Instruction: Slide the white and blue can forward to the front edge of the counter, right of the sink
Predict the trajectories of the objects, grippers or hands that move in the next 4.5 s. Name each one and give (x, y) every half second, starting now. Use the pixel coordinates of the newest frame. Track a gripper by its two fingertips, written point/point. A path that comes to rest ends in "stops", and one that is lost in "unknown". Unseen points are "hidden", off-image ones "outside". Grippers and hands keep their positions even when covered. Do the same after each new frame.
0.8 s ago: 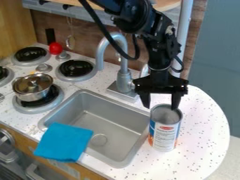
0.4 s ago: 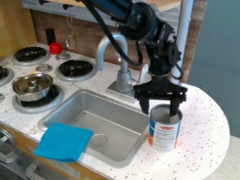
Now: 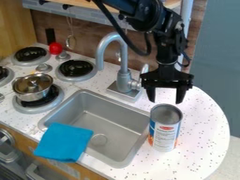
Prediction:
white and blue can: (165, 128) (165, 128) (164, 130) (160, 134) (158, 138) (157, 144) (156, 148) (156, 151) stops
black robot gripper: (153, 102)/(178, 104) (154, 103)/(179, 105) (153, 108)/(178, 110) (148, 118)/(173, 120) (146, 122)/(173, 125) (146, 126)/(172, 130) (145, 129)/(172, 134) (146, 131)/(174, 136) (154, 120)/(182, 123) (150, 118)/(178, 121)

